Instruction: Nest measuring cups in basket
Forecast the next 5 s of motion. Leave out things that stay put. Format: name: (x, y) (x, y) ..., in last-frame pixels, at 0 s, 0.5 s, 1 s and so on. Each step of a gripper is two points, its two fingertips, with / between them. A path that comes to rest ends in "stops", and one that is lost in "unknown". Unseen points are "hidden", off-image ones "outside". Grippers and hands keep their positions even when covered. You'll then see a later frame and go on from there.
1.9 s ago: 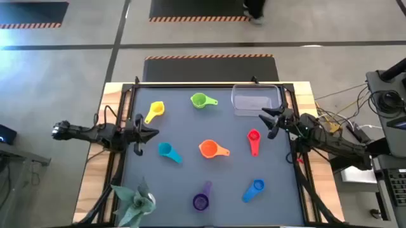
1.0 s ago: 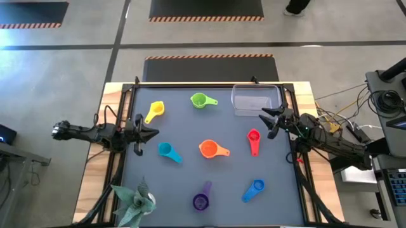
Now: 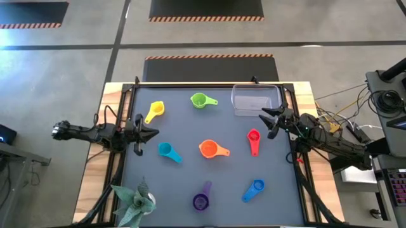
robot's left gripper: (160, 132)/(160, 132) (160, 132)/(160, 132) (160, 132)/(160, 132) (160, 132)/(160, 132) (160, 132)/(160, 132) (160, 132)/(160, 132) (160, 132)/(160, 132) (158, 130)/(158, 130) (145, 111)/(145, 111) (157, 110)/(157, 110) (193, 111)/(194, 112)

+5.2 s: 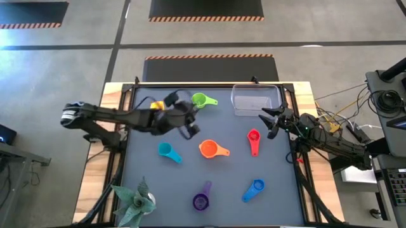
green measuring cup: (202, 100) (202, 100) (202, 100) hidden hidden (202, 100) (202, 99) hidden hidden (214, 144) (213, 145)
robot's left gripper: (197, 104)/(199, 107) (209, 101)/(215, 109) (221, 98)/(227, 106) (217, 96)/(223, 104) (202, 99)/(207, 107) (197, 102)/(203, 109) (199, 105)/(200, 106) (201, 108)/(201, 108) (208, 135)/(208, 135) (213, 153)/(213, 153) (213, 151)/(214, 153)

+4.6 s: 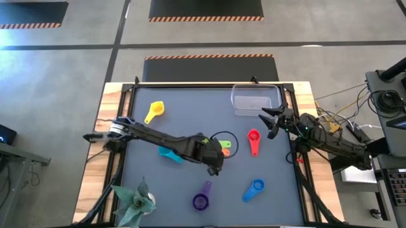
robot's left gripper: (213, 153)/(213, 153) (212, 150)/(214, 154) (204, 133)/(207, 141) (193, 137)/(195, 141) (192, 129)/(194, 132) (209, 141)/(209, 144) (209, 142)/(209, 144) (205, 146)/(205, 148) (204, 146)/(204, 147) (206, 142)/(206, 144) (205, 130)/(205, 132)
robot's right gripper: (258, 116)/(261, 110) (258, 116)/(261, 110) (258, 116)/(261, 110) (258, 116)/(261, 110) (258, 116)/(261, 110) (258, 116)/(261, 110) (259, 115)/(261, 111) (259, 116)/(259, 114) (259, 118)/(259, 115) (258, 122)/(257, 118) (246, 140)/(248, 135)

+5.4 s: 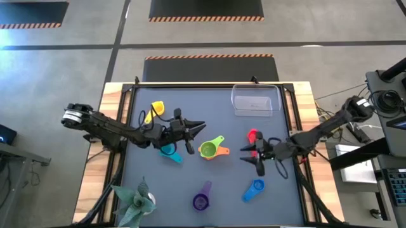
robot's left gripper: (205, 123)/(206, 124) (206, 123)/(206, 125) (206, 124)/(207, 125) (206, 124)/(207, 126) (208, 127)/(209, 128) (214, 129)/(215, 130) (215, 129)/(215, 130) (214, 129)/(215, 131) (215, 131)/(215, 133) stops
robot's right gripper: (239, 158)/(239, 151) (226, 172)/(225, 164) (219, 180)/(219, 172) (218, 183)/(217, 175) (218, 187)/(216, 179) (220, 191)/(218, 183) (215, 197)/(213, 189) (207, 197)/(206, 189) (207, 194)/(205, 187) (204, 192)/(202, 185) (204, 193)/(201, 186)

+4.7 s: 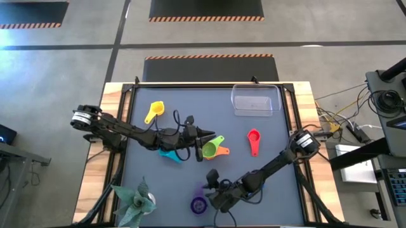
robot's left gripper: (215, 133)/(216, 135) (215, 133)/(216, 135) (215, 134)/(216, 135) (206, 146)/(206, 147) (207, 154)/(207, 155) (205, 168)/(205, 170) (197, 163)/(197, 166) (191, 173)/(190, 184) (190, 178)/(190, 188) (203, 174)/(202, 184) (203, 167)/(204, 178)
robot's right gripper: (205, 194)/(202, 187) (203, 193)/(200, 186) (202, 193)/(199, 186) (217, 185)/(216, 178) (230, 178)/(230, 170) stops

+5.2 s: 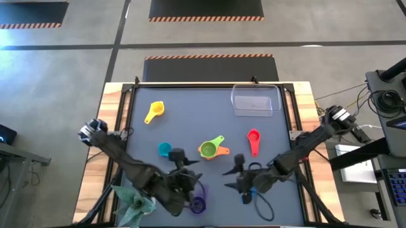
purple measuring cup: (199, 201) (199, 201) (199, 201) (199, 201) (200, 200) (202, 197) (200, 177) (209, 146) (213, 142) (212, 145) (211, 149)
robot's left gripper: (200, 160)/(202, 172) (196, 154)/(198, 161) (192, 159)/(192, 164) (188, 154)/(189, 157) stops
robot's right gripper: (223, 184)/(222, 175) (211, 204)/(205, 193) (207, 199)/(200, 186) (208, 199)/(200, 188) (206, 195)/(203, 190) (204, 188)/(203, 188) (204, 168)/(204, 168) (222, 142)/(222, 142) (222, 142)/(223, 142) (222, 145)/(222, 144) (222, 157)/(222, 152)

